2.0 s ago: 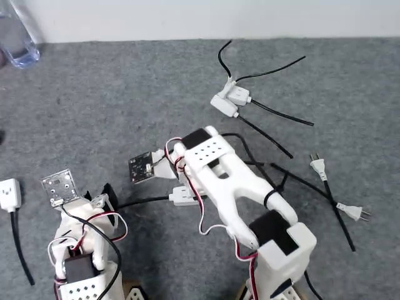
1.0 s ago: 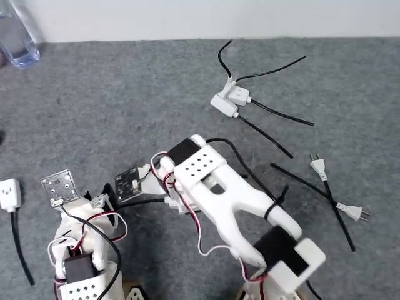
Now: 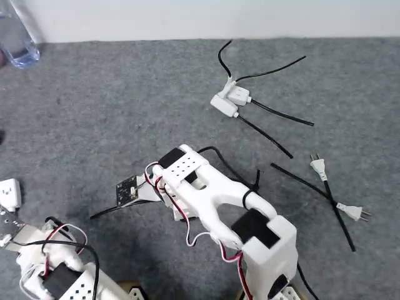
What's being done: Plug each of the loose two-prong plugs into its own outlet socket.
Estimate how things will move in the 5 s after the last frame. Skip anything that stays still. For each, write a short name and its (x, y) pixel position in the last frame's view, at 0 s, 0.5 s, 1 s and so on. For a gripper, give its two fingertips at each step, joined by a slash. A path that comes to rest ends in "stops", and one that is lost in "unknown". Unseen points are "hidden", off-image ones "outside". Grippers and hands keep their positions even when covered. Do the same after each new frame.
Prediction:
white outlet socket with black cord: (169, 204) (170, 205) (176, 177) (198, 136) (218, 108) (224, 105) (226, 107) (229, 110) stops
white two-prong plug with black cord: (195, 191) hidden hidden (229, 140) hidden hidden hidden (234, 139) stops
right gripper: (190, 209)/(184, 195) (189, 207)/(183, 194) (193, 183)/(190, 170) (210, 149)/(215, 137) (226, 127)/(234, 117) (228, 119)/(239, 109) (227, 114)/(240, 104) (226, 109)/(241, 99) (235, 104)/(252, 95) (245, 99)/(262, 92) (238, 144)/(254, 134)

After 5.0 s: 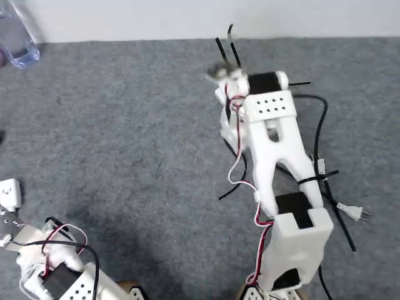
white outlet socket with black cord: (230, 111) (230, 111) (232, 113) (234, 115) (210, 109) (191, 95) (172, 81) (163, 116) stops
white two-prong plug with black cord: (234, 139) (234, 139) (236, 140) (237, 141) (224, 136) (210, 116) (197, 96) (195, 112) stops
left gripper: (31, 231)/(48, 218) (31, 231)/(51, 220) (31, 231)/(51, 220) (31, 231)/(51, 220) (31, 231)/(51, 220) (31, 231)/(51, 220) (31, 231)/(51, 220) (31, 231)/(51, 220) (34, 227)/(55, 217) (33, 211)/(54, 199) (24, 204)/(44, 189)
right gripper: (238, 144)/(254, 134) (248, 172)/(262, 161) (239, 174)/(253, 161) (238, 171)/(245, 164) (229, 159)/(236, 152) (227, 131)/(233, 125) (224, 103)/(231, 97) (229, 107)/(243, 96) (234, 124)/(249, 112) (239, 160)/(257, 146) (241, 193)/(263, 175)

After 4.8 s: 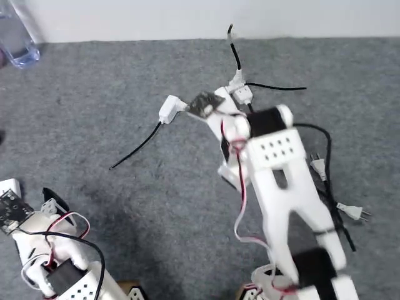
left gripper: (24, 204)/(44, 189) (24, 204)/(44, 189) (30, 206)/(53, 197) (30, 204)/(53, 197) outside outside outside outside outside outside outside
right gripper: (238, 184)/(259, 167) (244, 207)/(270, 187) (246, 188)/(272, 170) (246, 181)/(271, 163) stops

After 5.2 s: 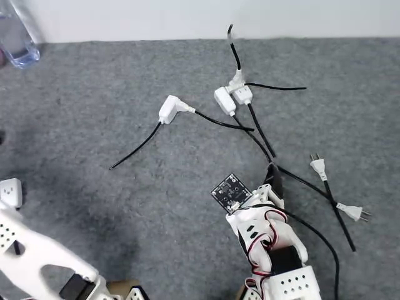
white outlet socket with black cord: hidden hidden (62, 156) (104, 178) (145, 200) (177, 217) (176, 216) (173, 213) (170, 210) (169, 209) (161, 211)
left gripper: outside outside (57, 134)/(79, 141) (103, 160)/(119, 171) (148, 185)/(159, 202) (184, 206)/(191, 228) (183, 205)/(193, 232) (176, 200)/(189, 221) (168, 194)/(184, 209) (166, 191)/(184, 201) (159, 193)/(178, 202)
right gripper: (246, 181)/(271, 164) (246, 181)/(271, 164) (251, 179)/(289, 160) (255, 177)/(300, 160) (259, 175)/(311, 160) (262, 173)/(319, 160) stops

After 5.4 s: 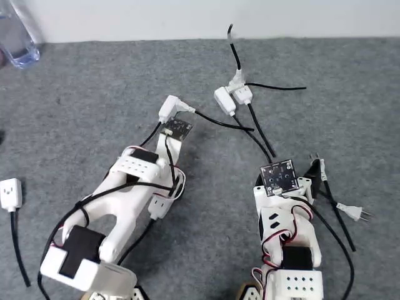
white outlet socket with black cord: (156, 213) (146, 221) (142, 222) (148, 213) (154, 205) (174, 208) (181, 206) (185, 204) stops
left gripper: (153, 195)/(173, 202) (141, 203)/(160, 211) (139, 204)/(157, 212) (150, 198)/(163, 212) (162, 193)/(169, 211) (185, 198)/(188, 221) (194, 196)/(196, 219) (200, 192)/(203, 216) (206, 187)/(211, 210) (210, 169)/(219, 192) (205, 125)/(222, 147)
right gripper: (261, 173)/(317, 159) (261, 173)/(317, 159) (261, 173)/(317, 159) (261, 173)/(317, 159) (261, 173)/(317, 159) (267, 173)/(324, 161) (273, 172)/(331, 163) (278, 170)/(338, 165) (279, 170)/(323, 162) (283, 170)/(321, 162) (296, 163)/(323, 163)

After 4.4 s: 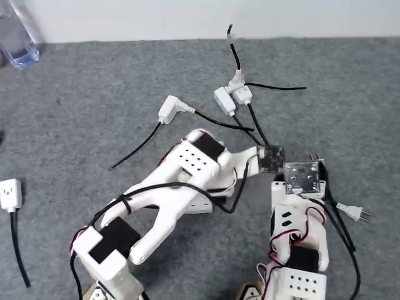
left gripper: (211, 178)/(218, 201) (206, 134)/(221, 156) (157, 115)/(184, 131) (61, 140)/(100, 143) (51, 175)/(83, 170) (65, 184)/(93, 180) (79, 194)/(104, 191) (83, 195)/(108, 193) (86, 194)/(111, 193) stops
right gripper: (281, 171)/(321, 161) (293, 164)/(323, 163) (300, 160)/(324, 164) (298, 159)/(322, 163) (300, 160)/(325, 163) (312, 160)/(340, 164) (323, 161)/(356, 165) (321, 163)/(351, 166) (315, 165)/(342, 166) (309, 166)/(333, 167) (305, 167)/(329, 166)

